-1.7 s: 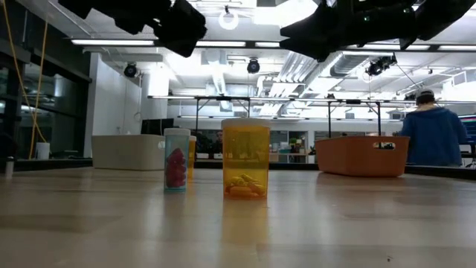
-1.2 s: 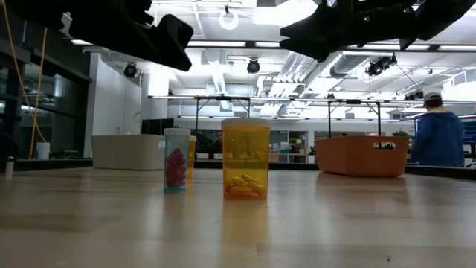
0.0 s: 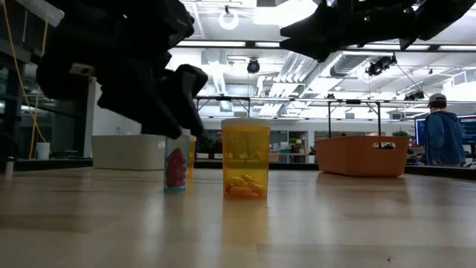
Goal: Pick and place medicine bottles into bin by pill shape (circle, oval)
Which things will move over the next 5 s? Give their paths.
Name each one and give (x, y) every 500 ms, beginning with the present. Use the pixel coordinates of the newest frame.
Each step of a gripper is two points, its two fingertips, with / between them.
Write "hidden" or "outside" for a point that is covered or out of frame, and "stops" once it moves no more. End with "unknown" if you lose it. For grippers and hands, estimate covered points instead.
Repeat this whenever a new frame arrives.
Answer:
clear blue bottle with red pills: (176, 160) (177, 160) (175, 119) (172, 65) hidden hidden hidden (157, 126) (187, 84) (210, 67) (222, 66)
robot's left gripper: (200, 133)/(179, 136) (193, 136)/(179, 139) (187, 81)/(175, 80) (170, 61)/(171, 63) (147, 90)/(152, 91) (137, 121)/(143, 122) (142, 139)/(148, 141) (154, 118)/(159, 119) (188, 62)/(190, 58) (213, 53)/(214, 48) (217, 56)/(217, 53)
robot's right gripper: (280, 34)/(280, 45) (280, 34)/(280, 46) (280, 35)/(280, 46) (280, 35)/(280, 46) (281, 39)/(280, 50) (281, 39)/(280, 50) (281, 39)/(280, 50) (280, 38)/(280, 49) (280, 47)/(283, 54) (280, 51)/(283, 59) (280, 52)/(283, 59)

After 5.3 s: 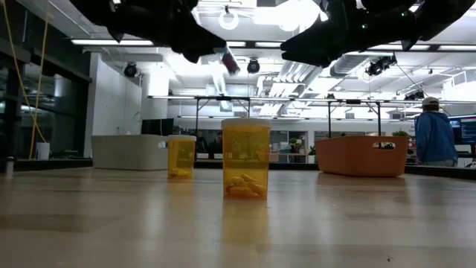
clear blue bottle with red pills: (228, 61) (232, 66) (232, 68) (238, 75) (258, 83) (257, 74) (257, 75) stops
robot's left gripper: (226, 49)/(224, 45) (231, 54)/(229, 51) (231, 55)/(229, 51) (237, 61)/(235, 57) (257, 67)/(258, 65) (255, 58)/(257, 56) (254, 61)/(255, 59) stops
robot's right gripper: (280, 49)/(282, 57) (280, 49)/(282, 57) (281, 51)/(282, 59) (281, 46)/(281, 56) (287, 27)/(281, 46) (285, 52)/(284, 66) (260, 65)/(260, 76) (248, 71)/(250, 81) (249, 74)/(250, 79) stops

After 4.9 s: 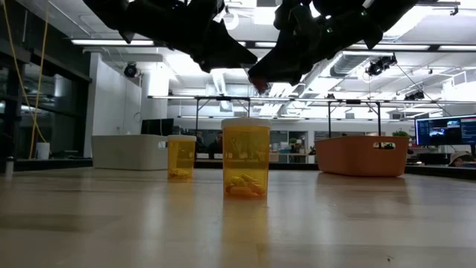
clear blue bottle with red pills: (257, 77) (263, 80) (303, 88) (340, 103) hidden hidden hidden hidden hidden hidden hidden
robot's left gripper: (253, 64)/(255, 60) (239, 52)/(242, 45) (208, 37)/(211, 28) (205, 30)/(208, 21) (205, 31)/(208, 21) (206, 31)/(208, 21) (206, 31)/(208, 21) (206, 31)/(208, 21) (205, 34)/(208, 24) (206, 36)/(206, 25) (205, 41)/(205, 31)
robot's right gripper: (250, 76)/(251, 80) (255, 81)/(255, 85) (298, 95)/(299, 96) (338, 104)/(342, 105) (354, 131)/(361, 132) (357, 136)/(364, 136) (356, 137)/(363, 138) (354, 138)/(365, 139) (314, 89)/(319, 96) (311, 47)/(309, 56) (306, 52)/(305, 60)

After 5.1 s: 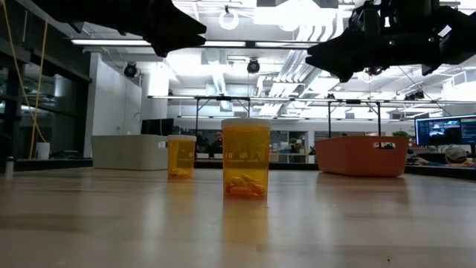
robot's left gripper: (205, 41)/(205, 31) (204, 49)/(202, 39) (204, 52)/(202, 37) (204, 52)/(202, 37) (204, 52)/(202, 37) (193, 73)/(190, 60) (182, 96)/(175, 94) (181, 123)/(177, 120) (172, 133)/(166, 130) (172, 166)/(169, 168) (185, 167)/(185, 170)

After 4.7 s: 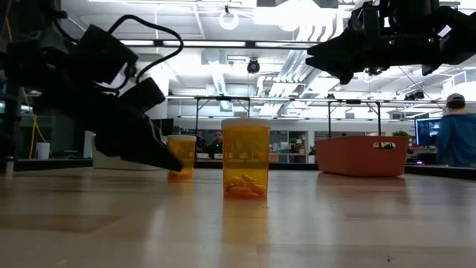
amber pill bottle with white cap: (181, 157) (181, 157) (183, 155) (214, 131) (222, 121) (231, 112) (237, 104) (239, 103) (250, 104) (282, 119) (331, 126)
robot's left gripper: (184, 166)/(182, 170) (185, 167)/(185, 169) (185, 167)/(186, 168) (215, 140)/(216, 141) (231, 117)/(235, 118) (229, 120)/(232, 120) (237, 112)/(239, 112) (239, 109)/(242, 109) (235, 115)/(237, 114) (211, 103)/(214, 104) (196, 66)/(200, 61)
robot's right gripper: (306, 53)/(305, 62) (306, 53)/(305, 62) (306, 53)/(305, 62) (297, 55)/(296, 65) (257, 86)/(260, 89) (238, 91)/(243, 93) (234, 84)/(238, 90) (235, 86)/(238, 90) (238, 90)/(240, 93) (274, 103)/(274, 102) (318, 92)/(324, 93)

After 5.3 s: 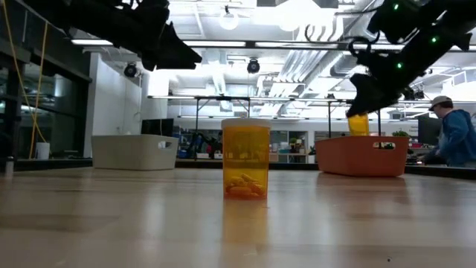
amber pill bottle with white cap: (359, 127) (372, 148) (377, 152) stops
robot's left gripper: (195, 66)/(200, 61) (195, 66)/(200, 61) (195, 66)/(200, 61) (195, 66)/(200, 61) (200, 60)/(200, 51) (202, 48)/(202, 39) (200, 29)/(199, 16) (199, 35)/(198, 22) stops
robot's right gripper: (349, 115)/(359, 114) (364, 142)/(375, 141) (357, 146)/(370, 144) (330, 116)/(344, 117) (293, 53)/(293, 65) (294, 51)/(292, 63) (288, 32)/(282, 54) (229, 90)/(223, 100) (250, 112)/(235, 123) (260, 140)/(242, 144) (248, 131)/(235, 136)

